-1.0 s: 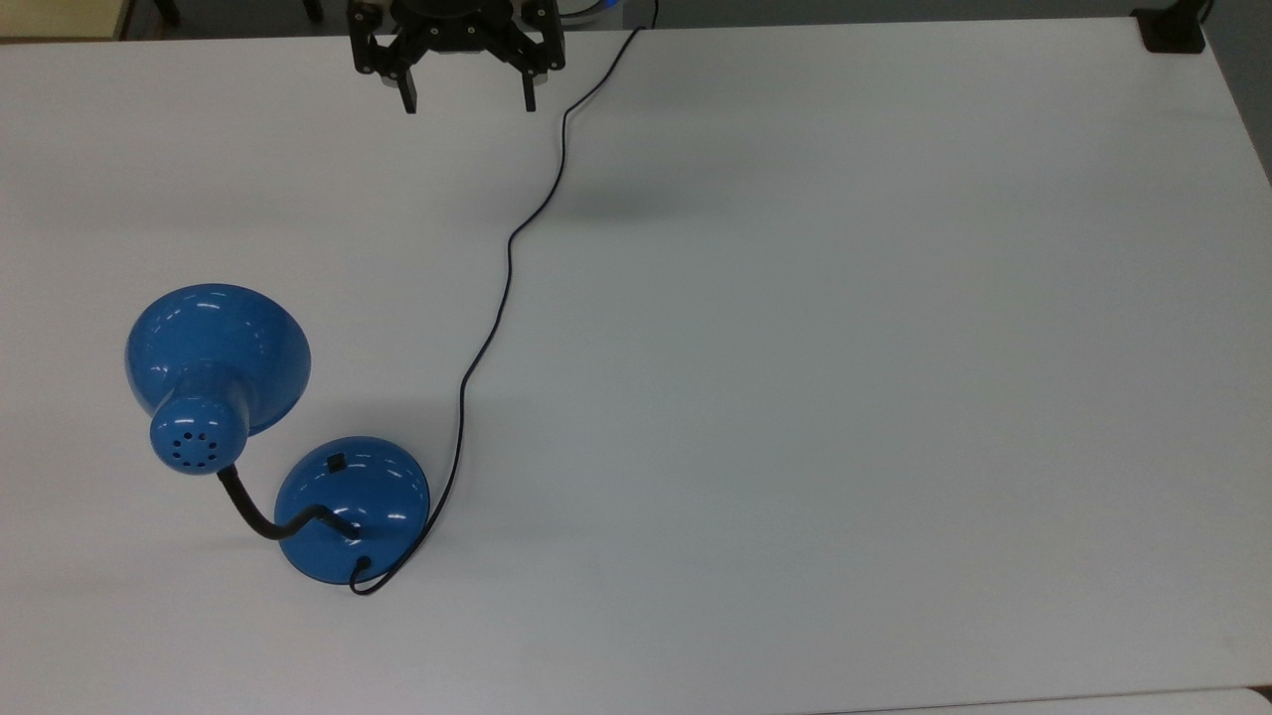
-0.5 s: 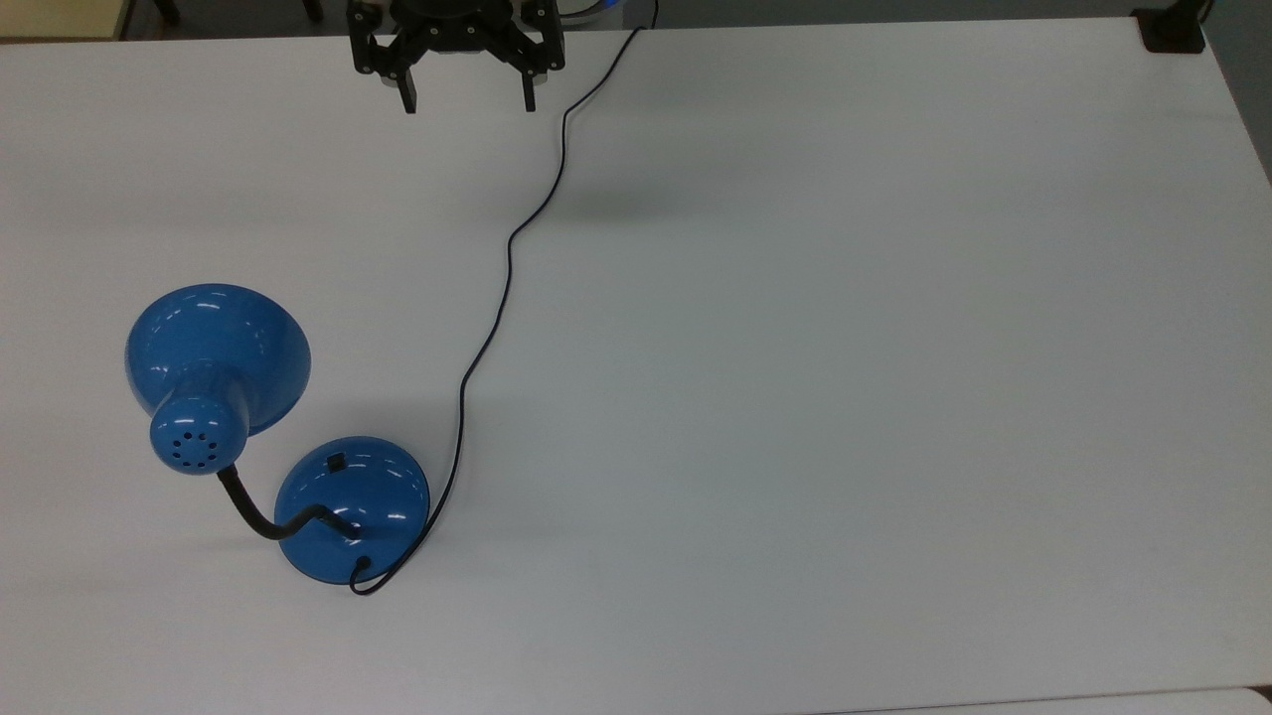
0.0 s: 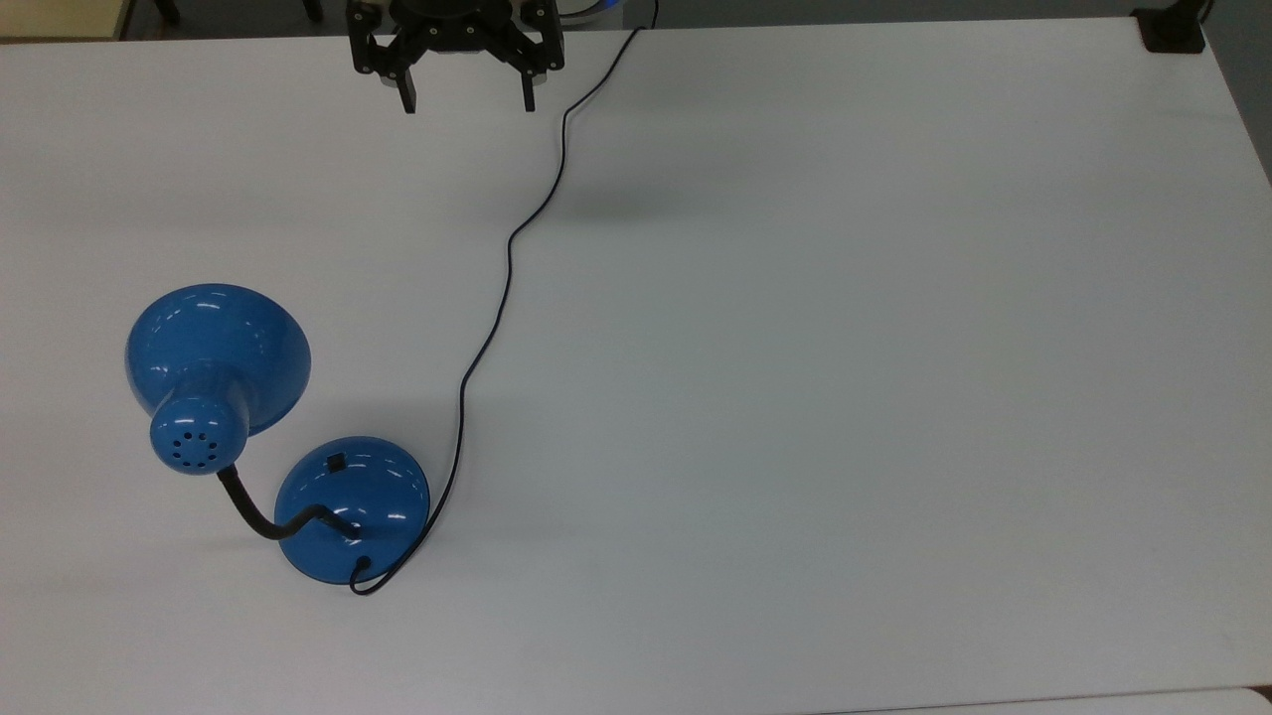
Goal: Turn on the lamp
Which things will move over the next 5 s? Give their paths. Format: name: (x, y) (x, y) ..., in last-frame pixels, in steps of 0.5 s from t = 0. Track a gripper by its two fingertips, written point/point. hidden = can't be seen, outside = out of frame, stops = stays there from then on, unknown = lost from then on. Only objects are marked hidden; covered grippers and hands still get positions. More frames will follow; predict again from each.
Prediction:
gripper: (416, 106)/(524, 103) (391, 110)/(499, 97) (314, 174)/(418, 159) (313, 282)/(345, 279) (325, 370)/(326, 370) (323, 433)/(324, 433) (321, 455)/(322, 455) (323, 471)/(324, 471) (324, 478)/(324, 478) (320, 476)/(321, 476) (325, 467)/(326, 467)

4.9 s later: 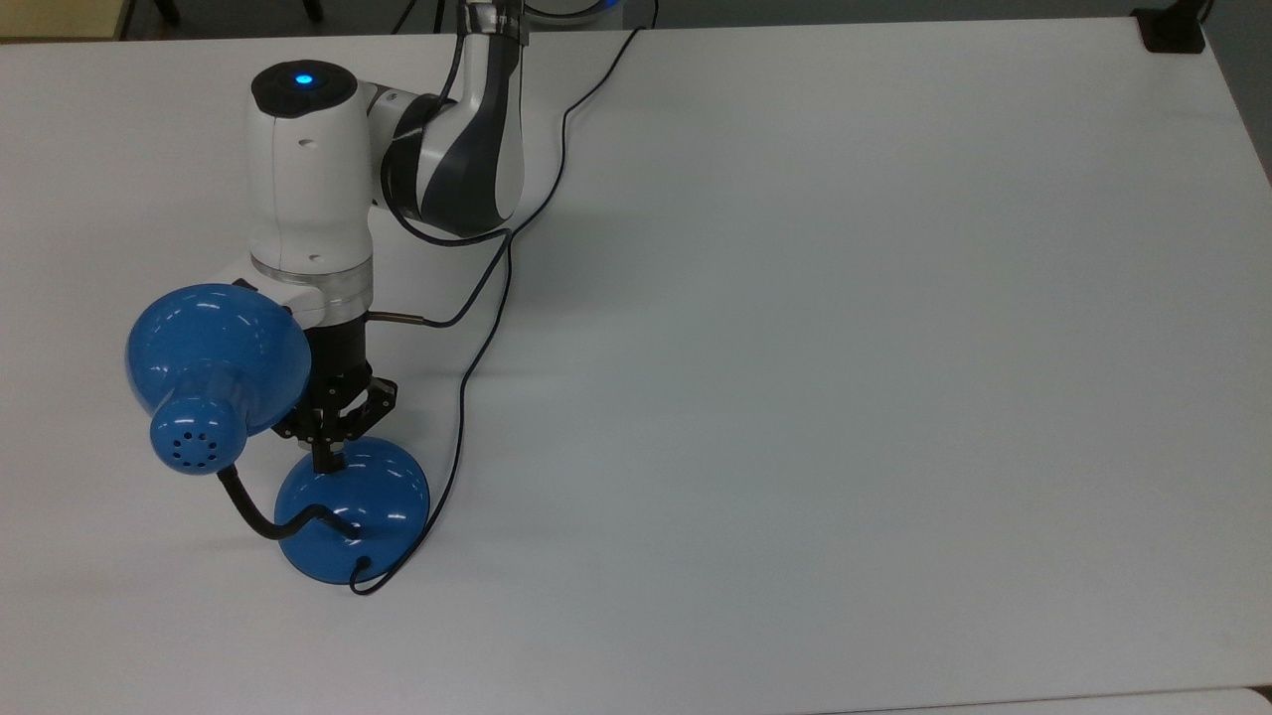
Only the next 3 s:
gripper: (324, 468)/(325, 468) (331, 466)/(332, 466) (333, 466)/(333, 466) (338, 468)/(339, 468) (340, 468)/(341, 468) (366, 406)/(368, 406) (381, 210)/(439, 201)

